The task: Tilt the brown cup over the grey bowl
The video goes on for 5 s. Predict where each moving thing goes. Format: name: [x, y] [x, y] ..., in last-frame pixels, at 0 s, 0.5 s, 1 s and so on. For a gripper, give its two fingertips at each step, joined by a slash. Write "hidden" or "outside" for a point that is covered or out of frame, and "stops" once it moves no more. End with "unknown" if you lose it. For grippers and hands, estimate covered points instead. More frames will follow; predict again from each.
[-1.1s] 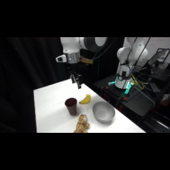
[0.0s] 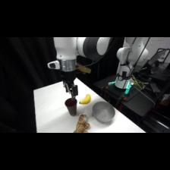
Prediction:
brown cup: [71, 106] [72, 106] [72, 107] [71, 101] [70, 91] [79, 90] [95, 95] [110, 93] [119, 94] [111, 93] [98, 91]
gripper: [68, 92]/[73, 99] [72, 101]/[78, 109] [75, 107]/[79, 113] [75, 110]/[75, 110] [71, 99]/[71, 99] [76, 90]/[76, 90] [98, 93]/[99, 93] [114, 87]/[114, 86] [120, 89]/[121, 89] [118, 90]/[118, 90] [101, 89]/[102, 89]

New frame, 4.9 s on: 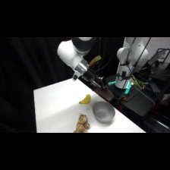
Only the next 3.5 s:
brown cup: [104, 93] [82, 88] [63, 87] [60, 94] [63, 98] [64, 99] [65, 99] [65, 100]
gripper: [106, 90]/[106, 90] [86, 86]/[87, 87] [64, 87]/[65, 88] [60, 96]/[60, 97] [63, 100]/[63, 101] [66, 102]/[66, 103] [66, 99]/[67, 103] [64, 84]/[64, 91]

